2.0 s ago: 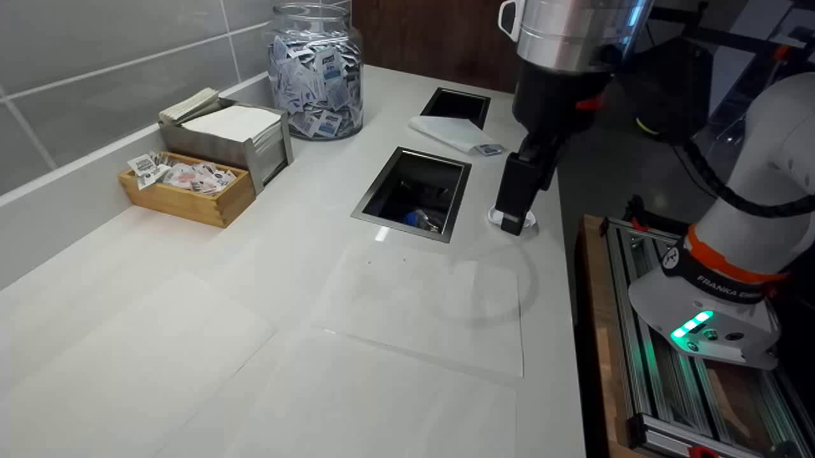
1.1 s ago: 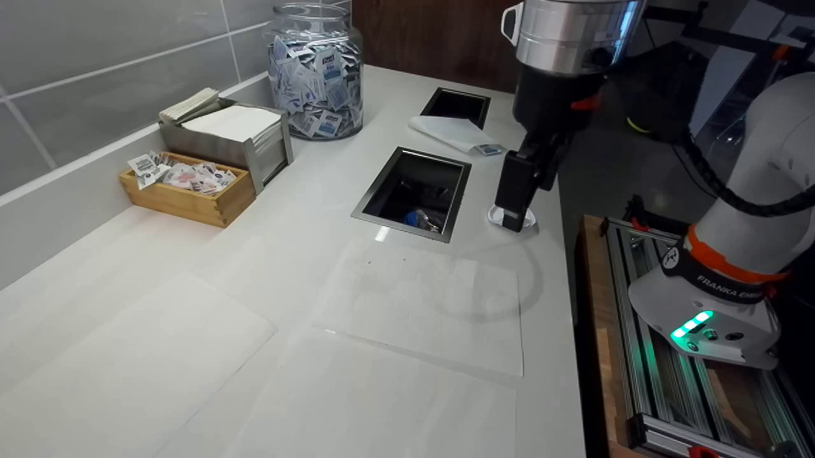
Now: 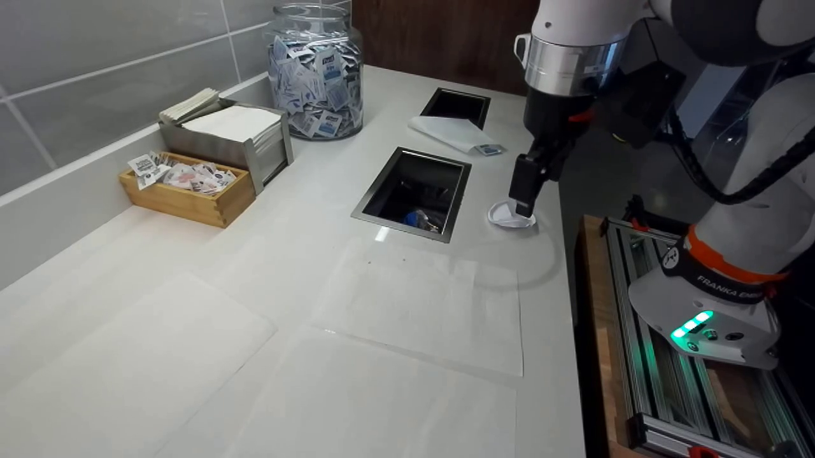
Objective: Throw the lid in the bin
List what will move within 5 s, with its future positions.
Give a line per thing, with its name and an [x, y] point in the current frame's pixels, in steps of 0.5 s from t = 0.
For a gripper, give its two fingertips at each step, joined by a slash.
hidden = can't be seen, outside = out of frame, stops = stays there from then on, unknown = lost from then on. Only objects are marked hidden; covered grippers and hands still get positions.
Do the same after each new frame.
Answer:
white plastic lid: [512, 216] [512, 216] [512, 216] [512, 215] [515, 211] [521, 205] [527, 202] [534, 205] stops
gripper: [549, 178]/[524, 211] [545, 160]/[525, 189] [519, 171]/[507, 202] [513, 193]/[509, 225] [511, 202]/[512, 232] [505, 214]/[506, 226] [505, 220]/[505, 223] [509, 205]/[509, 225] [541, 185]/[534, 220] [552, 177]/[538, 213] [541, 185]/[525, 220]

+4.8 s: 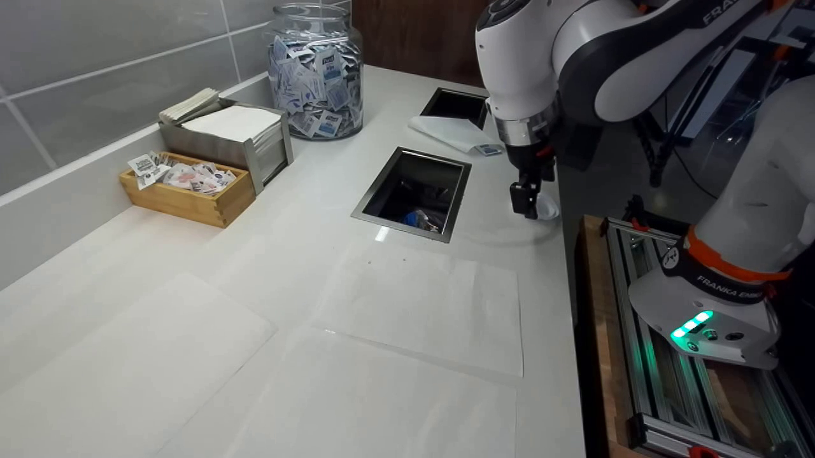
white plastic lid: [537, 207] [536, 209] [534, 210] [505, 205] [477, 200] [451, 197] [456, 214] [459, 229] [455, 216] [450, 197] [448, 171]
gripper: [547, 180]/[532, 215] [535, 195]/[520, 227] [528, 208]/[521, 222] [524, 211]/[523, 214] [495, 198]/[494, 200] [448, 199]/[446, 201] [450, 233]/[449, 235] [454, 238]/[453, 240] [454, 235]/[453, 237] [447, 199]/[445, 200] [445, 169]/[443, 170]

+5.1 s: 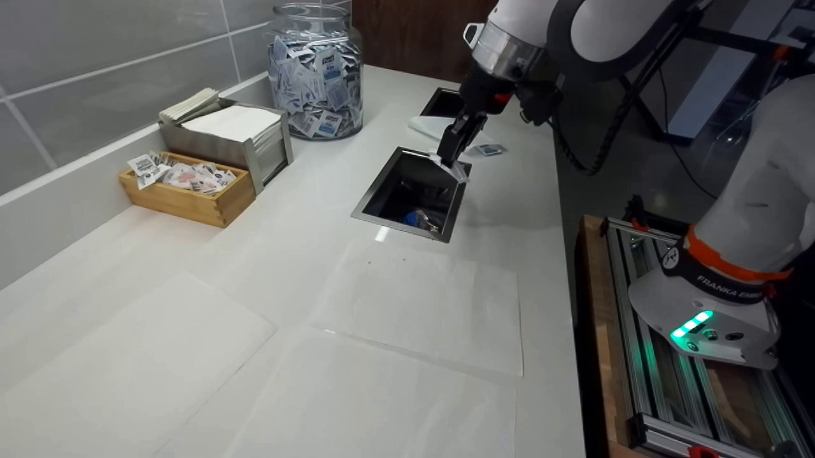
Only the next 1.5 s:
gripper: [445, 167]/[444, 168] [448, 151]/[441, 158] [459, 136]/[440, 151] [478, 120]/[454, 130]

